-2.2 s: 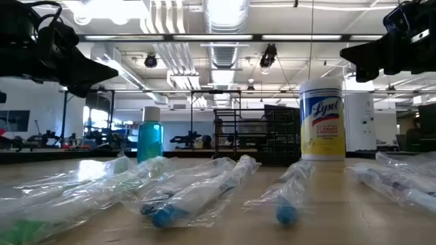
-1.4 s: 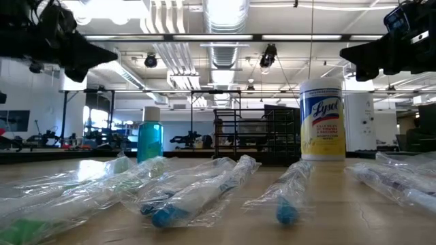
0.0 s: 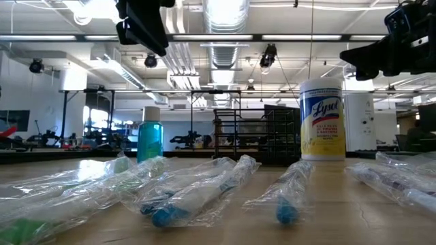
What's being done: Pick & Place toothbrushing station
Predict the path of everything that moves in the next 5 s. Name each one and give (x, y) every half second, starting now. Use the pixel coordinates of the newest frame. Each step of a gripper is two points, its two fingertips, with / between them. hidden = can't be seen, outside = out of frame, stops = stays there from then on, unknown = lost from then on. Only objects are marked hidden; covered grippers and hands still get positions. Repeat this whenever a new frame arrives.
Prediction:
blue mouthwash bottle: (151, 135) (151, 135) (151, 135) (151, 135) (151, 135) (151, 135) (152, 129) (159, 94) (166, 60) (139, 65) (121, 68)
robot's left gripper: (164, 55)/(166, 47) (159, 72)/(163, 65) (152, 93)/(158, 90) (146, 105)/(153, 103) (151, 113)/(158, 111) (148, 124)/(154, 122) (150, 123)/(154, 123) (161, 105)/(163, 103) (158, 46)/(157, 40) (123, 53)/(119, 45) (109, 57)/(104, 49)

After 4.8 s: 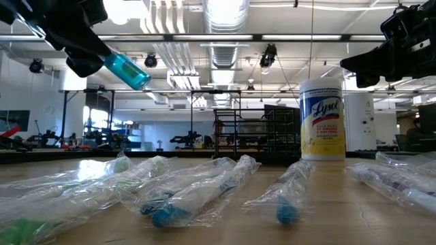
blue mouthwash bottle: (123, 68) (118, 68) (129, 49) (166, 10) (207, 29) (227, 56) (240, 84) (244, 95) (251, 110) (251, 125) (251, 134)
robot's left gripper: (112, 56)/(108, 48) (106, 60)/(101, 52) (118, 38)/(114, 28) (159, 2)/outside (202, 18)/(202, 13) (231, 47)/(232, 44) (234, 73)/(234, 71) (240, 84)/(239, 83) (246, 98)/(245, 98) (247, 113)/(246, 113) (247, 121)/(246, 121)

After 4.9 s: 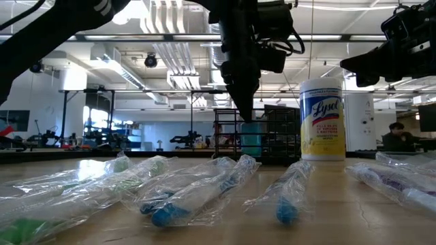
robot's left gripper: (247, 121)/(246, 121) (247, 120)/(246, 121) (248, 119)/(245, 120) (253, 109)/(250, 110) (239, 70)/(236, 68) (205, 20)/(205, 19) (141, 17)/(141, 17) (129, 42)/(129, 42) (128, 55)/(127, 54) stops
robot's right gripper: (340, 63)/(340, 63) (340, 63)/(340, 63) (341, 64)/(341, 64) (341, 65)/(341, 65) (341, 66)/(341, 66) (341, 66)/(341, 66) (341, 66)/(341, 66) (341, 62)/(341, 62) (348, 54)/(348, 54) (346, 14)/(346, 14) outside

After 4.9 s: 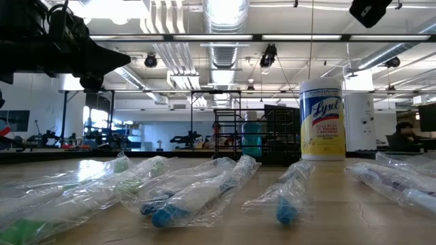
robot's left gripper: (129, 56)/(129, 55) (127, 77)/(127, 77) (125, 76)/(125, 75) (123, 73)/(122, 72) (120, 71)/(119, 71) (120, 72)/(119, 71) (120, 72)/(119, 71) (119, 75)/(118, 74) stops
robot's right gripper: (356, 2)/(356, 2) outside outside outside outside outside outside outside outside outside outside

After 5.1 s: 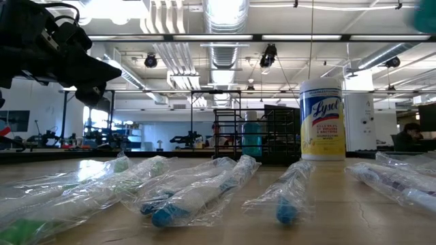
blue mouthwash bottle: (427, 10) hidden hidden hidden (332, 9) (313, 21) (292, 27) (278, 43) (268, 65) (259, 87) (255, 98)
robot's left gripper: (119, 77)/(118, 76) (119, 77)/(118, 76) (120, 76)/(120, 75) (124, 79)/(124, 78) (126, 79)/(126, 79) (126, 80)/(126, 79) (126, 80)/(126, 79) (126, 80)/(126, 79) (125, 85)/(124, 84) stops
robot's right gripper: outside outside outside outside (360, 9)/(352, 15) (329, 18)/(326, 21) (308, 16)/(306, 18) (280, 28)/(277, 30) (264, 47)/(260, 49) (263, 68)/(259, 70) (259, 79)/(255, 81)

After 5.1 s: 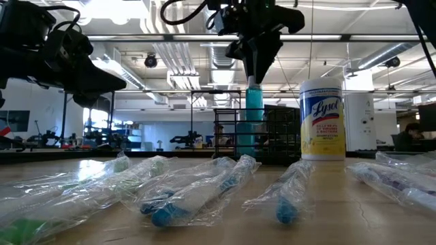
blue mouthwash bottle: (254, 100) (255, 111) (255, 122) (256, 128) (258, 132) stops
robot's right gripper: (258, 80)/(253, 82) (259, 98)/(255, 99) (258, 107)/(254, 108) (256, 109)/(253, 109) (258, 110)/(255, 111) (261, 117)/(258, 117) (259, 113)/(254, 113) (262, 83)/(257, 85) outside outside (342, 11)/(342, 11)

